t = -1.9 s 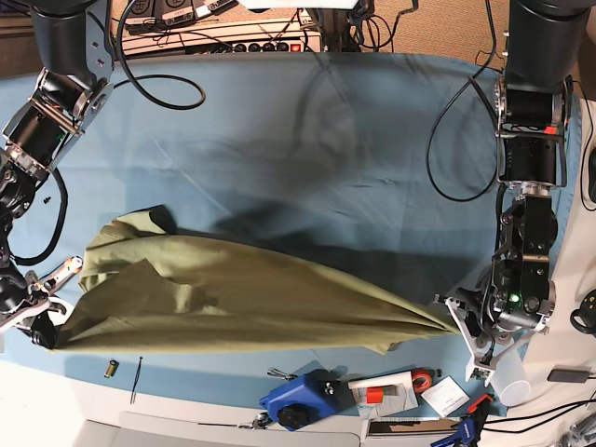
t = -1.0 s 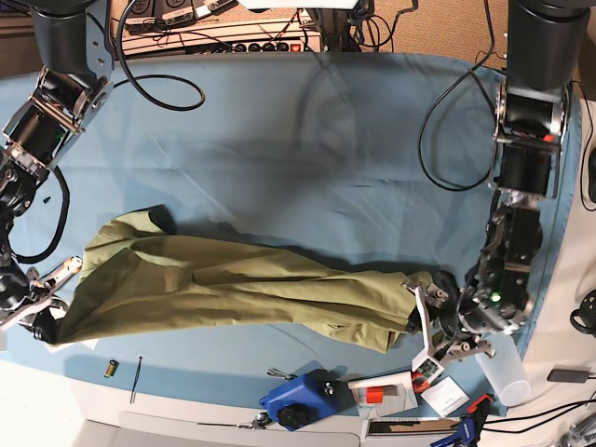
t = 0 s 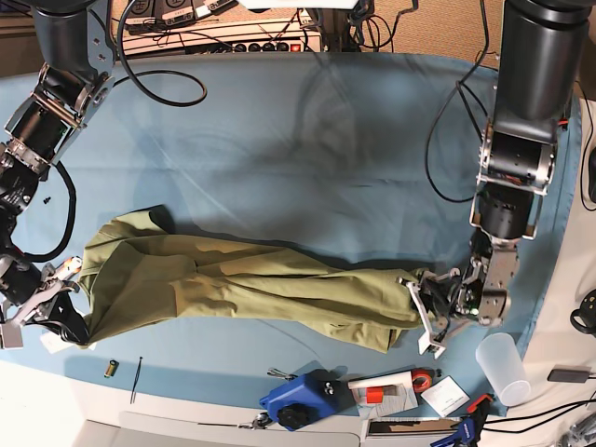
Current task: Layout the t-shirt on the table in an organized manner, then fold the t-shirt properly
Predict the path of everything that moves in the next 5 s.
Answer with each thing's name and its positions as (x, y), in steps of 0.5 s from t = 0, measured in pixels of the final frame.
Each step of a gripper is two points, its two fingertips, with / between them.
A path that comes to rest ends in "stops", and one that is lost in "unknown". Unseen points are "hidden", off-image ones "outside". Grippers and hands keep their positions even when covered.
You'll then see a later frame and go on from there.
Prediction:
olive green t-shirt: (231, 281) (232, 280) (232, 279) (234, 278) (236, 277) (237, 276) (237, 276) (238, 286) (259, 347) (275, 393) (275, 382)
robot's left gripper: (426, 307)/(413, 302) (415, 296)/(413, 295) (421, 297)/(420, 297) (391, 214)/(390, 213) (416, 275)/(398, 265) (405, 270)/(383, 250) (404, 260)/(385, 245) (417, 274)/(416, 273) (472, 422)/(470, 421) outside (499, 439)/(498, 438)
robot's right gripper: (90, 331)/(89, 331) (90, 330)/(89, 330) (88, 331)/(87, 331) (86, 329)/(85, 329) (85, 328)/(83, 328) (84, 328)/(83, 328) (83, 326)/(82, 326) (79, 340)/(78, 340) (60, 400)/(59, 400) (14, 443)/(13, 442) (49, 420)/(47, 420)

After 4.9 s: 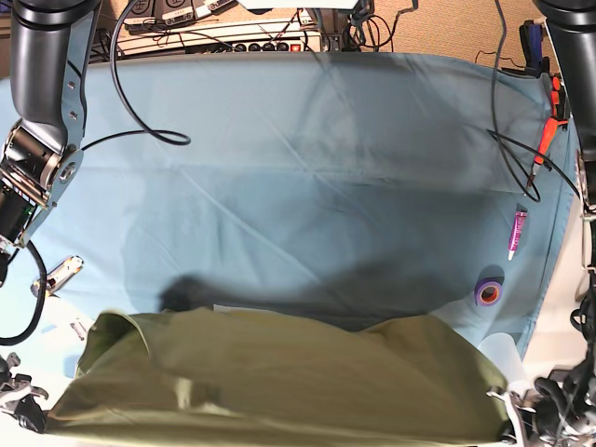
olive green t-shirt: (276, 380) (274, 388) (272, 365) (275, 307) (285, 269) (287, 241) (282, 217) (279, 202) stops
robot's left gripper: (509, 442)/(507, 441) (485, 443)/(483, 442) (506, 412)/(505, 412) (488, 309)/(487, 308) (461, 220)/(460, 219) (473, 177)/(472, 176) (485, 154)/(484, 152) (468, 125)/(466, 124) (466, 128)/(465, 127) (467, 134)/(466, 133) (467, 134)/(465, 133)
robot's right gripper: (46, 421)/(45, 421) (50, 428)/(49, 428) (49, 402)/(47, 402) (70, 336)/(69, 336) (81, 242)/(79, 242) (80, 176)/(79, 176) (61, 137)/(60, 137) (66, 126)/(61, 127) (63, 170)/(53, 169) (76, 156)/(67, 158) (101, 78)/(91, 80)

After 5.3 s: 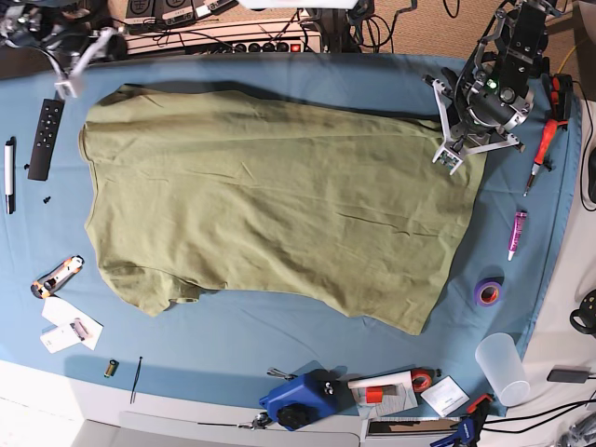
olive green t-shirt: (279, 201) (279, 201) (279, 201) (279, 201) (281, 202) (284, 206) (281, 207) (277, 206) (271, 212) (269, 218) (270, 223)
robot's left gripper: (457, 133)/(455, 132) (457, 133)/(455, 133) (457, 134)/(455, 133) (455, 134)/(454, 133) (455, 134)/(453, 133) (455, 134)/(454, 133) (472, 131)/(470, 131) (463, 147)/(462, 146) (450, 188)/(448, 187) (457, 216)/(456, 215) (444, 215)/(442, 214)
robot's right gripper: (129, 45)/(117, 47) (133, 55)/(121, 58) (134, 87)/(123, 91) (112, 73)/(100, 75) (146, 90)/(134, 93) (169, 92)/(168, 92) (89, 123)/(88, 124) (86, 112)/(84, 112) (96, 95)/(95, 95) (107, 138)/(106, 138) (105, 157)/(104, 157)

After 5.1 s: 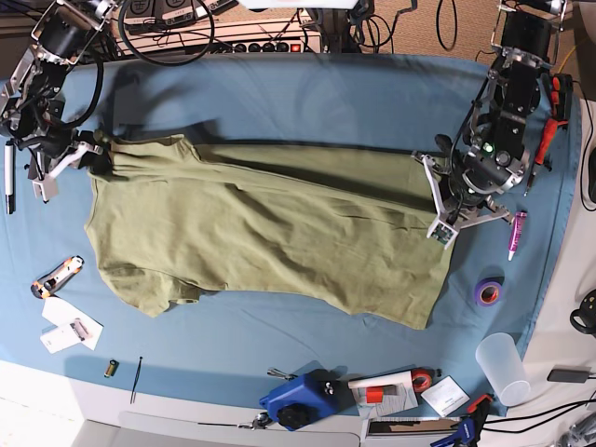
robot's left gripper: (444, 218)/(443, 217) (447, 217)/(445, 216) (441, 216)/(439, 215) (450, 226)/(448, 225) (457, 229)/(442, 222) (491, 263)/(470, 259) (484, 231)/(464, 226) (518, 200)/(497, 199) (569, 169)/(550, 171) (570, 168)/(550, 170) (528, 178)/(509, 178)
robot's right gripper: (110, 158)/(109, 158) (114, 161)/(106, 161) (81, 207)/(75, 207) (81, 206)/(75, 207) (81, 206)/(75, 206) (81, 206)/(75, 206) (81, 206)/(75, 206) (38, 206)/(32, 204) (70, 144)/(65, 142) (122, 123)/(114, 121) (132, 131)/(124, 129)

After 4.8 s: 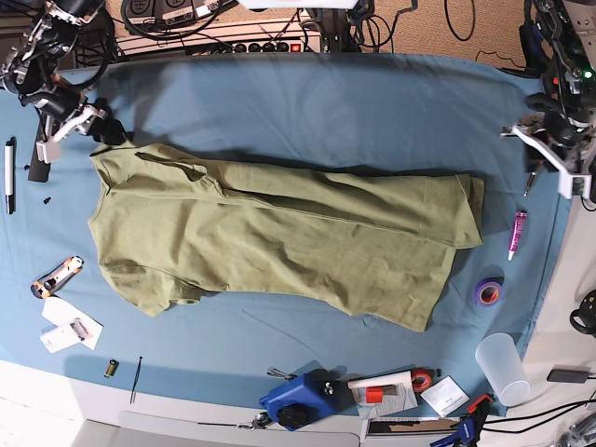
olive green t-shirt: (273, 234) (273, 234) (273, 234) (273, 234) (273, 236) (274, 221) (272, 203) (272, 195) (266, 189) (263, 185) (263, 184)
robot's left gripper: (553, 173)/(533, 174) (498, 192)/(481, 193) (487, 196)/(473, 198) (472, 194)/(471, 194) (471, 201)/(470, 201) (482, 171)/(481, 171) (479, 138)/(478, 138) (496, 139)/(495, 139) (504, 133)/(492, 133) (537, 156)/(524, 155) (528, 200)/(514, 199)
robot's right gripper: (129, 130)/(121, 128) (133, 132)/(125, 130) (133, 132)/(125, 131) (129, 135)/(129, 135) (101, 155)/(101, 155) (70, 157)/(69, 157) (73, 131)/(73, 131) (75, 119)/(74, 119) (64, 128)/(64, 128) (49, 138)/(39, 135) (41, 196)/(30, 194)

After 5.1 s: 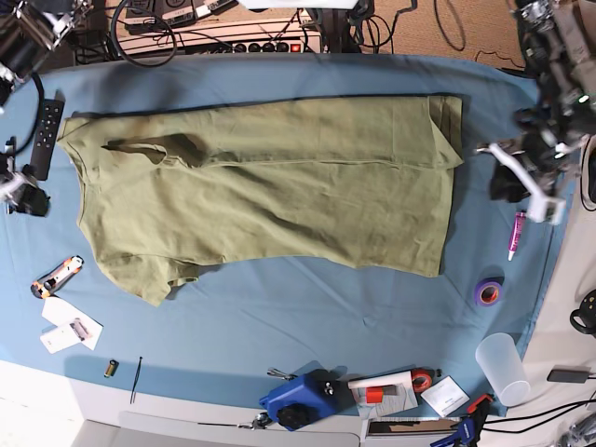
robot's left gripper: (510, 206)/(495, 203) (506, 238)/(491, 236) (506, 238)/(491, 236) (506, 238)/(491, 236) (506, 237)/(491, 235) (509, 237)/(493, 235) (508, 237)/(493, 235) (508, 237)/(493, 235) (505, 237)/(490, 234) (494, 263)/(471, 261) (455, 281)/(436, 281)
robot's right gripper: (52, 204)/(39, 203) (79, 269)/(62, 272) (122, 256)/(106, 257) (115, 244)/(114, 244) (100, 223)/(98, 223) (110, 188)/(108, 188) (121, 237)/(114, 240) (99, 262)/(81, 267) (117, 233)/(101, 236) (138, 234)/(122, 237) (138, 234)/(122, 236)

